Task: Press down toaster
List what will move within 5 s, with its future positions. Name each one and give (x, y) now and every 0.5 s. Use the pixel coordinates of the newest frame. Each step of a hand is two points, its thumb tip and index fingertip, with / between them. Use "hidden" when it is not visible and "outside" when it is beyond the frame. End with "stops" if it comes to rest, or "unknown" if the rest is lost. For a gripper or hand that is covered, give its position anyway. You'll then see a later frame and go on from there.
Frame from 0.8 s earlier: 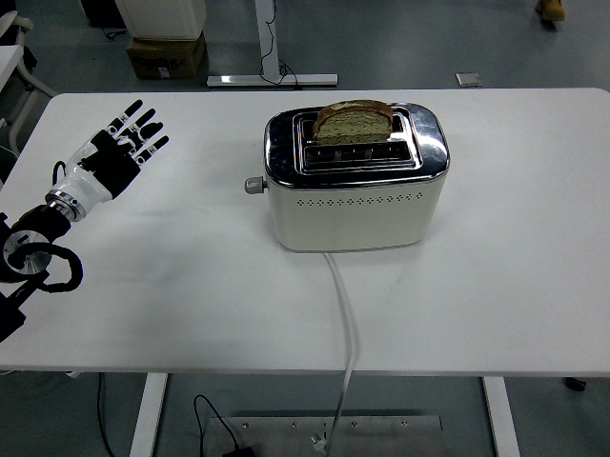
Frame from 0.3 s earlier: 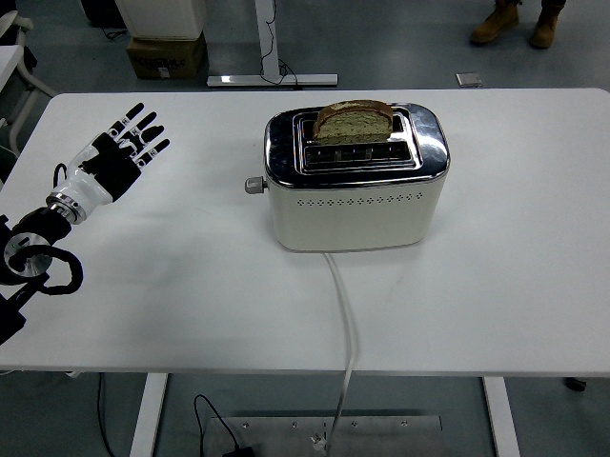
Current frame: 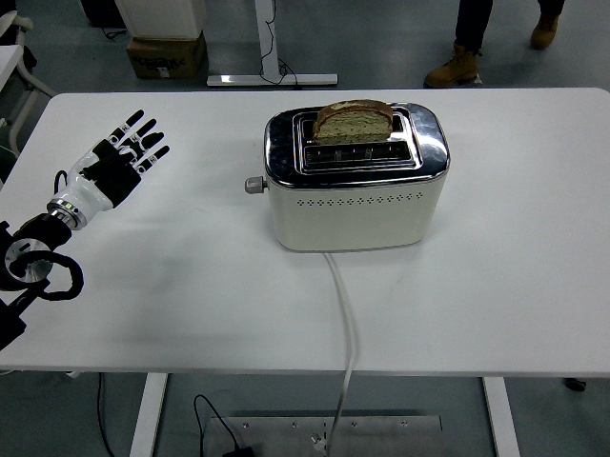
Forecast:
black and white robot hand: (162, 134)/(142, 111) (161, 123)/(139, 89) (163, 120)/(147, 70) (169, 146)/(181, 70) (158, 180)/(189, 96) (150, 192)/(185, 109) (180, 222)/(222, 145) (205, 243)/(252, 170) (208, 250)/(256, 177) (208, 255)/(257, 183) (209, 258)/(258, 185)

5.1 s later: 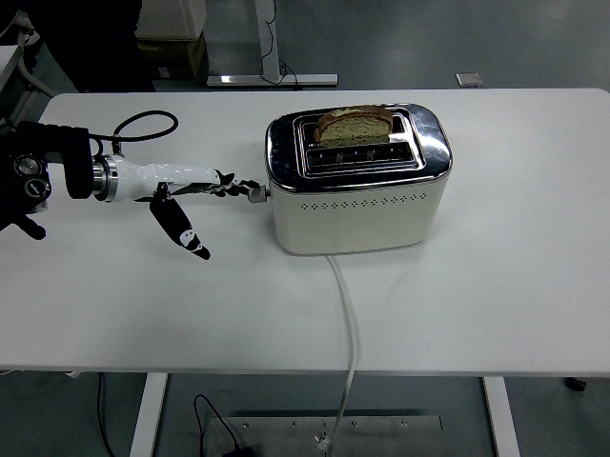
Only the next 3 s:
gray toaster lever: (257, 194) (261, 200) (262, 211) (262, 209) (258, 194) stops
slice of bread: (354, 136) (355, 141) (356, 148) (356, 148) (362, 134) stops
black and white robot hand: (209, 258)/(258, 185) (212, 265)/(262, 191) (211, 281)/(259, 208) (203, 291)/(252, 221) (182, 283)/(224, 212) (168, 139)/(181, 64) (167, 70)/(151, 17)

